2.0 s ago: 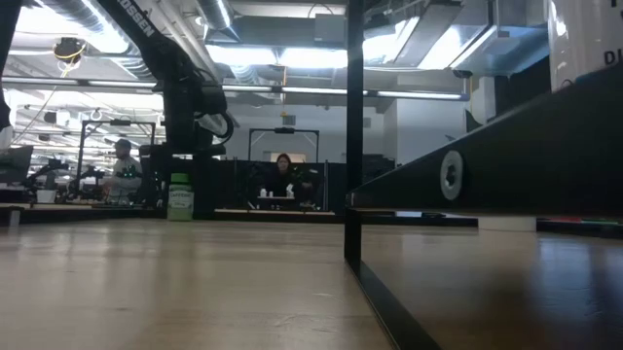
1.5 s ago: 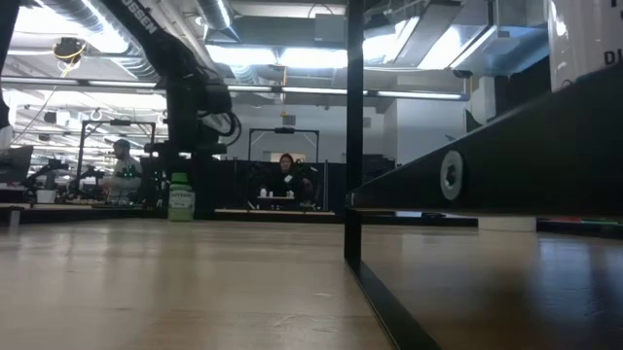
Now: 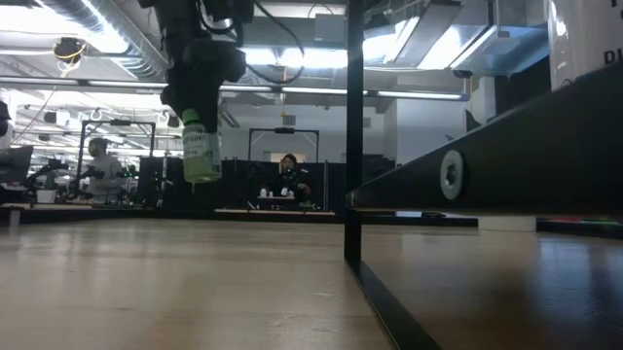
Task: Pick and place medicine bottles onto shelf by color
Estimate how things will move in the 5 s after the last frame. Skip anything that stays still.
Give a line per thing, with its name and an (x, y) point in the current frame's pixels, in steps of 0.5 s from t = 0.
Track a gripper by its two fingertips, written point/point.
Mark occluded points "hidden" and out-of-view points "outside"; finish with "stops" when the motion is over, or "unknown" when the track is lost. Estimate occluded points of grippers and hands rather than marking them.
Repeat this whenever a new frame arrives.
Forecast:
green caffeine bottle: (200, 147) (207, 142) (214, 138) (239, 131) (261, 149) (251, 172) (230, 180) (225, 181) stops
robot's left gripper: (205, 140)/(214, 132) (207, 133)/(214, 123) (221, 128)/(227, 117) (237, 124)/(246, 112) (265, 134)/(276, 122) (254, 165)/(266, 157) (233, 171)/(246, 164) (227, 172)/(240, 164) stops
robot's right gripper: outside/(356, 12) outside/(340, 2) outside outside outside outside outside outside outside outside outside

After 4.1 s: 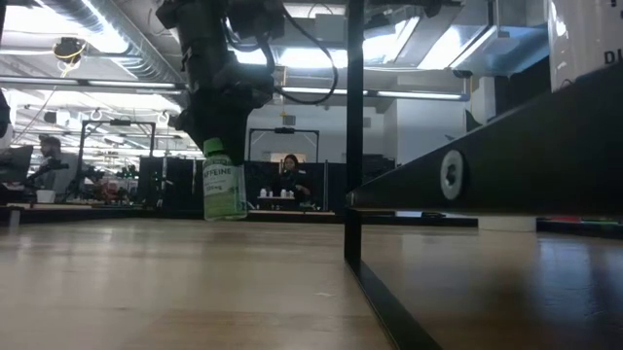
green caffeine bottle: (224, 180) (224, 180) (224, 180) (223, 180) (218, 181) (216, 181) (215, 181) (212, 191) stops
robot's left gripper: (225, 171)/(240, 163) (226, 171)/(240, 164) (226, 171)/(240, 164) (226, 171)/(240, 164) (221, 172)/(234, 165) (219, 172)/(233, 167) (218, 171)/(232, 167) (213, 173)/(231, 166) (215, 163)/(234, 155) (218, 117)/(230, 97) (189, 72)/(195, 48)

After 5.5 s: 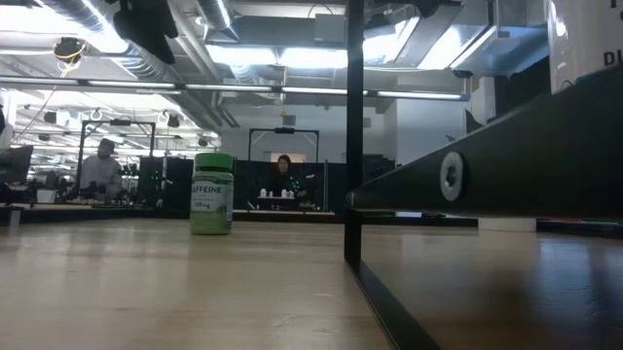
robot's left gripper: (176, 61)/(177, 34) (175, 59)/(177, 32) (174, 60)/(176, 33) (165, 65)/(166, 41) (147, 65)/(147, 40) stops
robot's right gripper: outside outside outside outside/(281, 19) (243, 58)/(249, 76) (233, 125)/(243, 132) (227, 122)/(239, 130) (227, 121)/(239, 129) (226, 119)/(237, 129) (223, 139)/(234, 146) (223, 147)/(236, 154)

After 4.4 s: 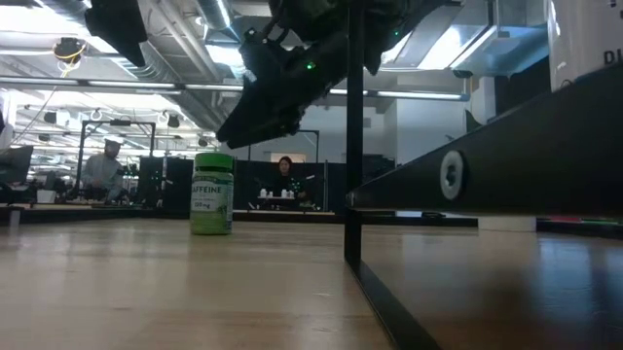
green caffeine bottle: (211, 193) (211, 193) (211, 193) (211, 193) (211, 193) (211, 193) (211, 193) (211, 193) (211, 193) (213, 182) (217, 162)
robot's left gripper: (145, 64)/(146, 38) (145, 64)/(146, 38) (145, 64)/(146, 38) (145, 64)/(145, 38) (142, 59)/(119, 31) stops
robot's right gripper: (223, 135)/(234, 143) (223, 147)/(236, 154) (216, 136)/(227, 146) (220, 141)/(232, 148) (218, 138)/(229, 148) (218, 139)/(229, 148) (217, 137)/(229, 147) (215, 144)/(231, 154) (211, 161)/(226, 169) (210, 158)/(222, 165) (216, 150)/(230, 158)

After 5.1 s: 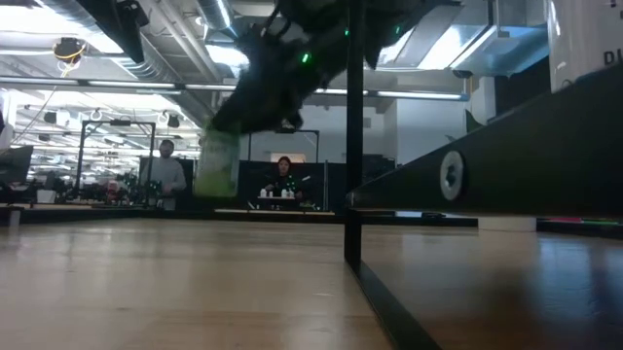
green caffeine bottle: (218, 158) (285, 91) (353, 23) (401, 21) (446, 35) (462, 61) (475, 87) (485, 89) (487, 85) stops
robot's left gripper: (143, 59)/(120, 30) (149, 58)/(122, 33) (160, 53)/(135, 29) (182, 34)/(157, 7) (189, 27)/outside (195, 37)/(177, 13) (197, 43)/(183, 21) (197, 43)/(183, 21) (197, 44)/(183, 21) (199, 40)/(185, 17) (199, 39)/(185, 13)
robot's right gripper: (218, 128)/(231, 138) (264, 42)/(271, 61) outside outside/(411, 11) outside/(423, 24) outside/(442, 38) (467, 12)/(454, 60) (482, 8)/(456, 64) outside/(455, 41) outside outside

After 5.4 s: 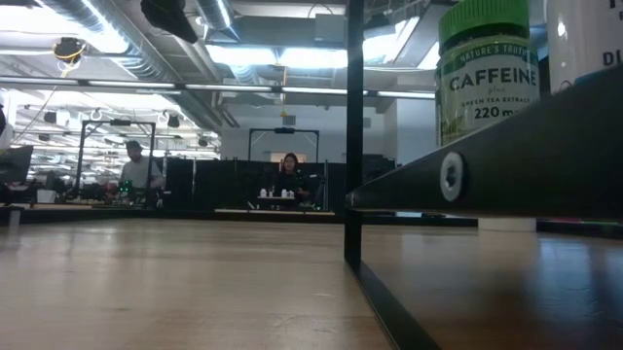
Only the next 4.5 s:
robot's left gripper: (198, 39)/(184, 12) (172, 10)/outside outside outside outside outside (150, 44)/(117, 12) (164, 83)/(135, 58) (162, 95)/(131, 73) (162, 95)/(131, 73)
robot's right gripper: outside outside outside outside outside (507, 20)/(507, 21) (501, 47)/(501, 48) (502, 54)/(502, 54) (502, 66)/(501, 66) (502, 65)/(501, 67)

